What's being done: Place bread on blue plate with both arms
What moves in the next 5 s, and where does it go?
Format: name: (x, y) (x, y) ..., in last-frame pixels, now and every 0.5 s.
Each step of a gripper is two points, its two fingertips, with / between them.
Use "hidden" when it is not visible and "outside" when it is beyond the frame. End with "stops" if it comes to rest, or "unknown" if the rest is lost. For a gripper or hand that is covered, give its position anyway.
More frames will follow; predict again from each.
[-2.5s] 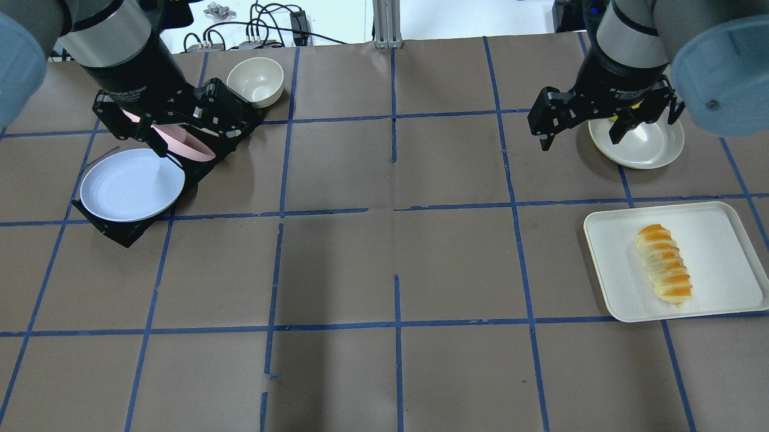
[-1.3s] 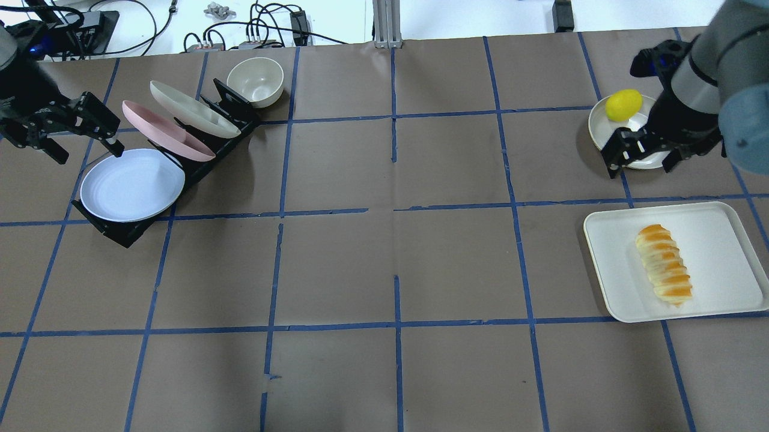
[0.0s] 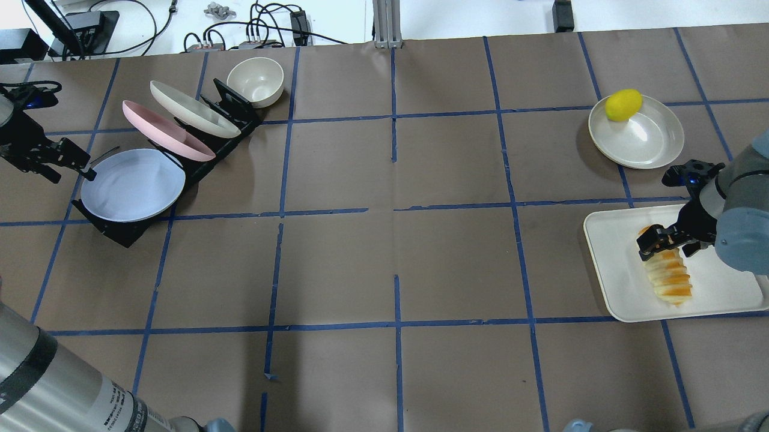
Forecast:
blue plate: (132, 185) (132, 185) (131, 185) (117, 192) (112, 198) (200, 193) (288, 189) (374, 185) (394, 198) stops
golden bread roll: (664, 263) (663, 263) (672, 256) (699, 207) (720, 162) (677, 163) (633, 164) (590, 166) (586, 171) (554, 182) (469, 187)
robot's left gripper: (58, 179)/(92, 176) (81, 183)/(99, 181) (92, 180)/(94, 179) (70, 171)/(72, 171) (57, 191)/(59, 191) (151, 198)/(152, 198) (261, 184)/(263, 184) (329, 176)/(330, 176) (350, 182)/(352, 182) (326, 159)/(348, 159) (229, 150)/(275, 146)
robot's right gripper: (643, 255)/(684, 252) (640, 260)/(676, 257) (661, 252)/(669, 251) (694, 211)/(702, 210) (704, 153)/(712, 152) (610, 144)/(618, 143) (579, 148)/(586, 147) (576, 150)/(584, 149) (573, 156)/(580, 155) (545, 165)/(551, 164) (464, 168)/(470, 167)

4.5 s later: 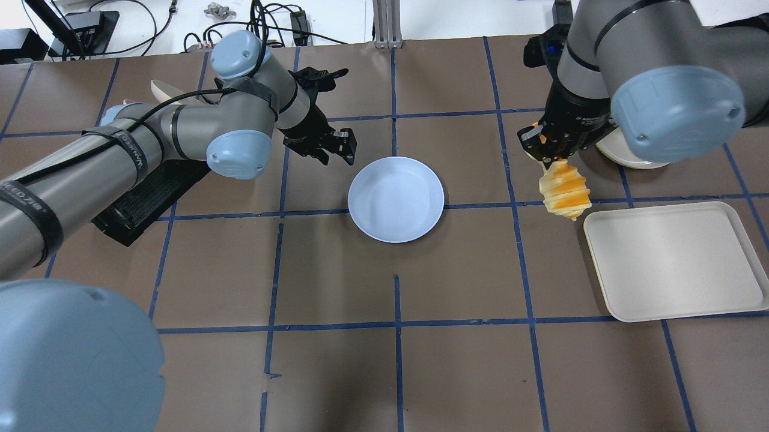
golden bread roll: (560, 181) (475, 187) (419, 186) (406, 186) (405, 190) stops
robot's left gripper: (331, 161)/(350, 161) (236, 150)/(281, 146) (165, 156)/(223, 155) (149, 157)/(212, 154) (146, 151)/(209, 147) stops
robot's right gripper: (549, 165)/(555, 164) (470, 167)/(476, 166) (406, 169)/(411, 168) (400, 172)/(405, 171) (398, 180)/(407, 177) (383, 183)/(421, 173) (393, 150)/(437, 140) (472, 83)/(524, 78) (522, 83)/(582, 77) (531, 135)/(593, 130) (532, 147)/(596, 142)

